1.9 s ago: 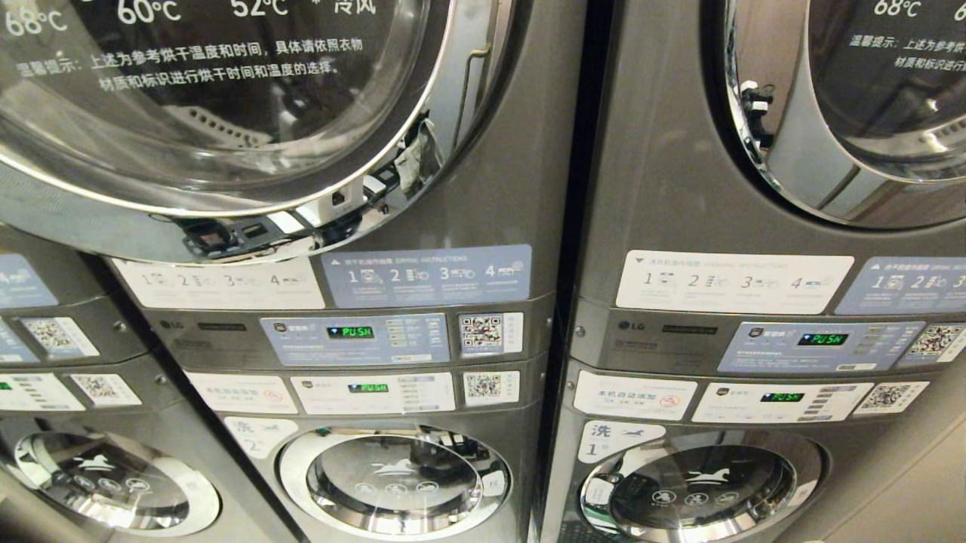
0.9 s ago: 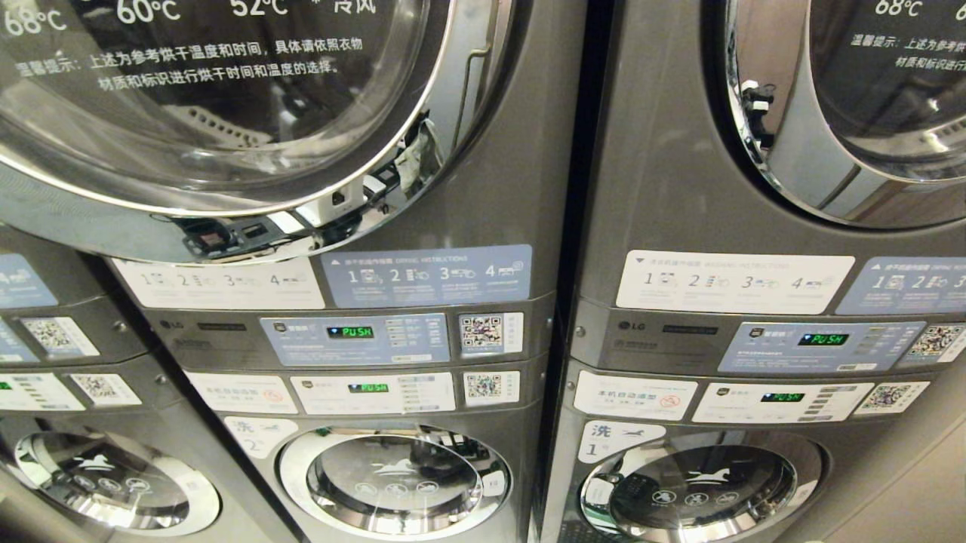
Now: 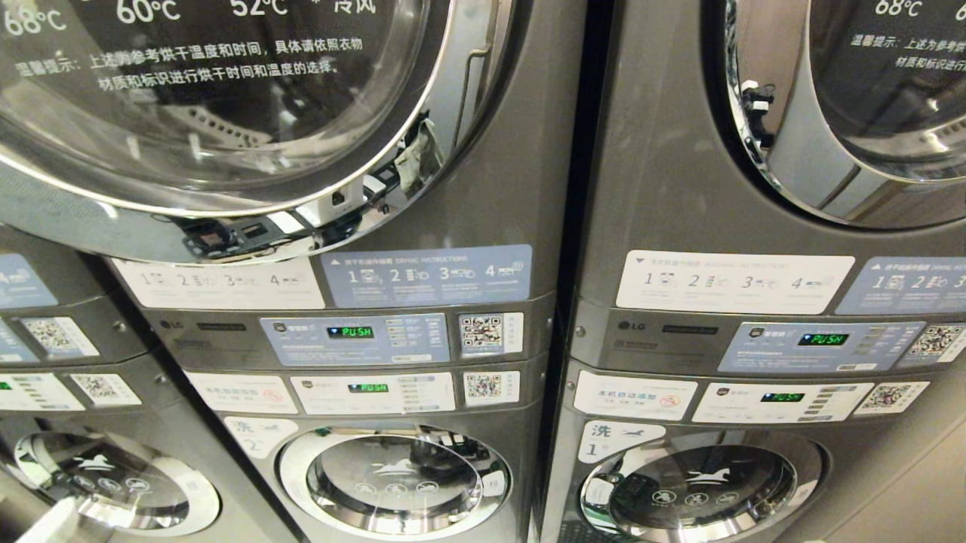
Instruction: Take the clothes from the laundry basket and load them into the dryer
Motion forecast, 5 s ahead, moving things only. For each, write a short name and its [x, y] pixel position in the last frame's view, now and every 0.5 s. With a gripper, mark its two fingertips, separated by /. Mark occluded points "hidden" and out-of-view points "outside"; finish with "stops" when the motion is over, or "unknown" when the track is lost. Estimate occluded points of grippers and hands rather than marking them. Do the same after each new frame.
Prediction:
round chrome dryer door: [234, 106] [234, 106] [234, 106] [235, 106] [250, 106] [265, 106] [300, 105] [379, 103] [480, 103] [594, 104] [606, 105]

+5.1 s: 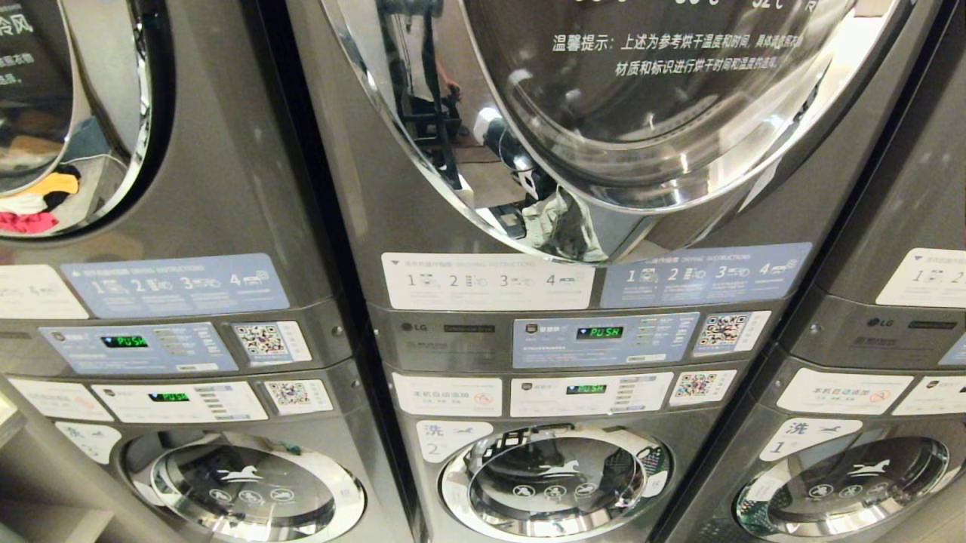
round chrome dryer door: [607, 106] [607, 106] [607, 106] [607, 106] [607, 106] [610, 107] [618, 112] [624, 118] [643, 127] [675, 141] [727, 158]
left gripper: outside [26, 115]/[33, 133] [209, 103]/[213, 120] [309, 84]/[312, 100] [355, 53]/[358, 69] [379, 34]/[382, 51] [382, 20]/[386, 38] [384, 7]/[389, 25] [417, 1]/[421, 17] [488, 0]/[493, 11] [619, 0]/[623, 6]

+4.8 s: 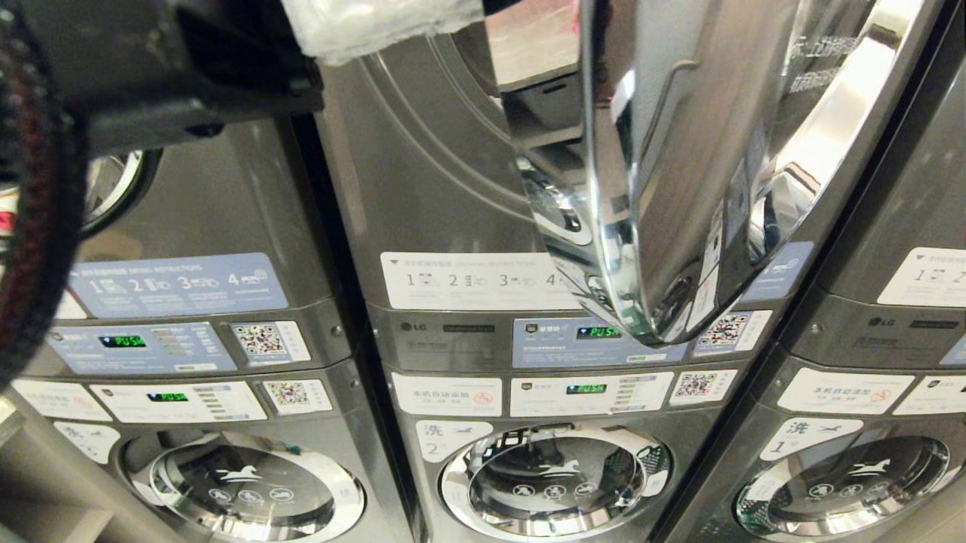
round chrome dryer door: [699, 151] [768, 174] [836, 213] [882, 237] [898, 237] [908, 221] [914, 195] hidden hidden [915, 172] [915, 172]
left gripper: [543, 0]/[548, 6] [694, 0]/[699, 6] outside outside outside outside outside outside outside [807, 192]/[809, 204] [648, 195]/[650, 206]

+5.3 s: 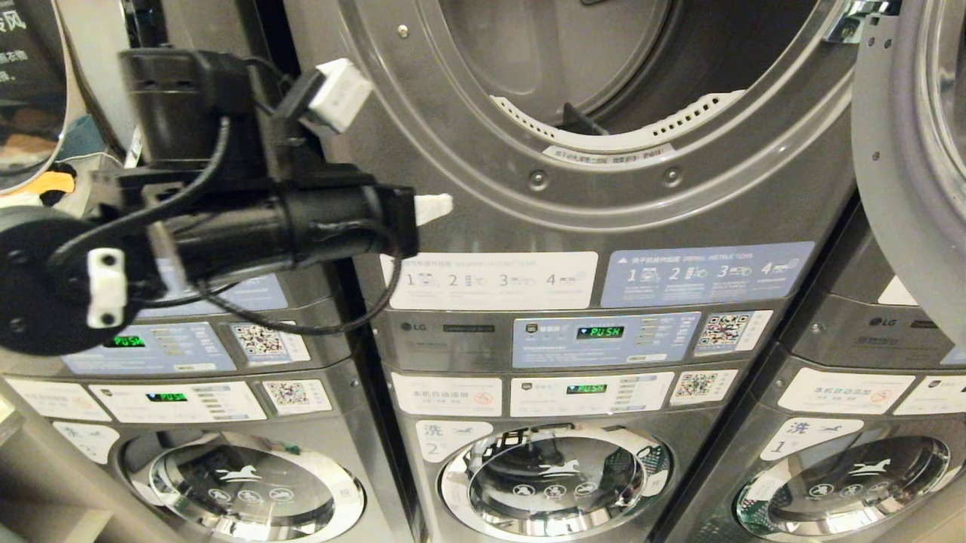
round chrome dryer door: [915, 172] [915, 172] [915, 172] [915, 172] [915, 172] [915, 172] [915, 172] [915, 172] [934, 148] [954, 124] hidden
faded grey denim garment: hidden hidden hidden hidden hidden hidden [807, 529] hidden hidden [796, 537] [835, 533]
left gripper: [450, 199]/[451, 208] [300, 385]/[303, 397] [210, 496]/[214, 510] outside outside outside outside outside outside outside outside

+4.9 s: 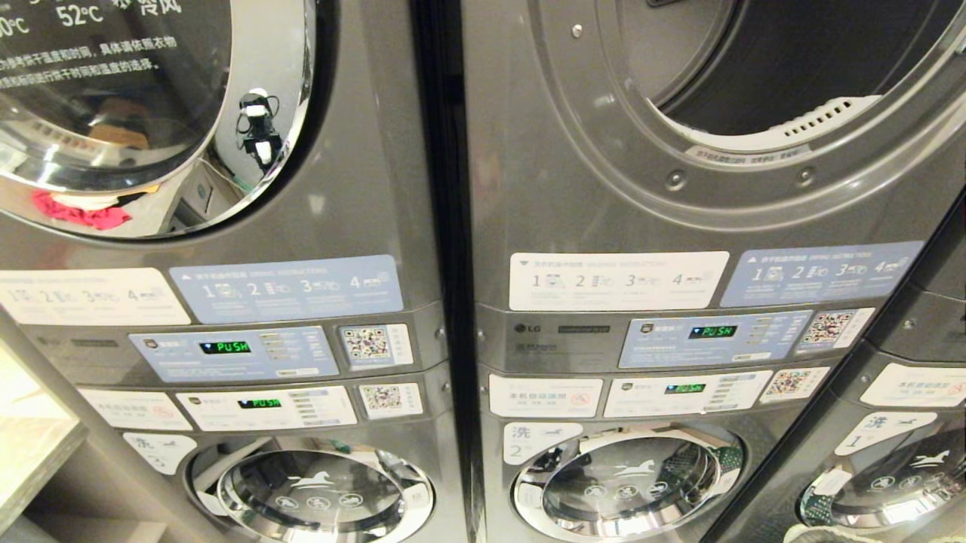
faded grey denim garment: [827, 535] [884, 517] [884, 491] [897, 460] [914, 351] [916, 205] [898, 129] [866, 138] [859, 146] [854, 151] [852, 156]
right gripper: outside outside outside outside outside outside outside [842, 6]/[854, 15] [810, 18]/[822, 28] [776, 21]/[793, 34] [743, 27]/[770, 42]

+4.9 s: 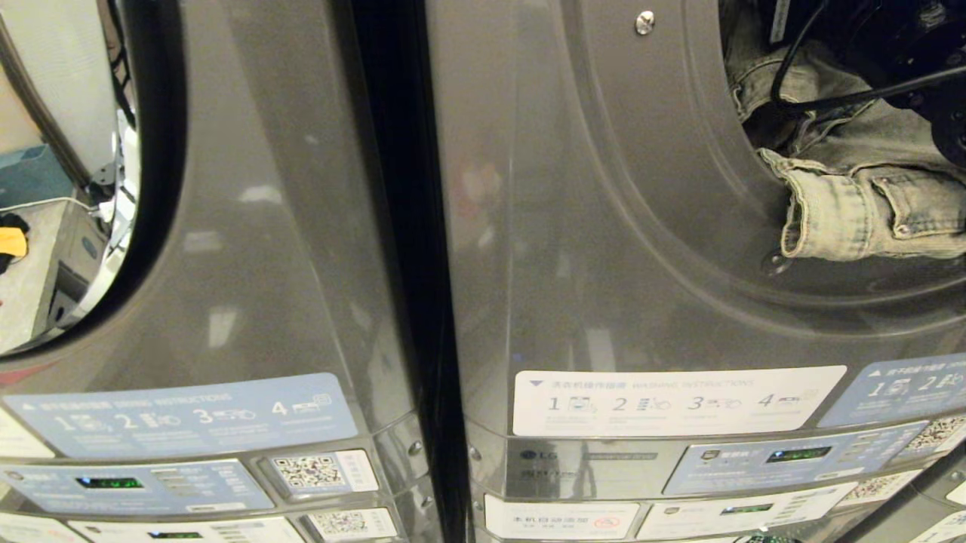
faded grey denim garment: [850, 157] [858, 155] [866, 154] [866, 154] [866, 154] [860, 152] [842, 147] [830, 149] [825, 148] stops
right gripper: [743, 27]/[770, 42] outside outside outside outside outside [827, 124]/[830, 139] [797, 98]/[801, 112] [810, 40]/[813, 53] [905, 167]/[905, 181] [918, 474]/[915, 489]

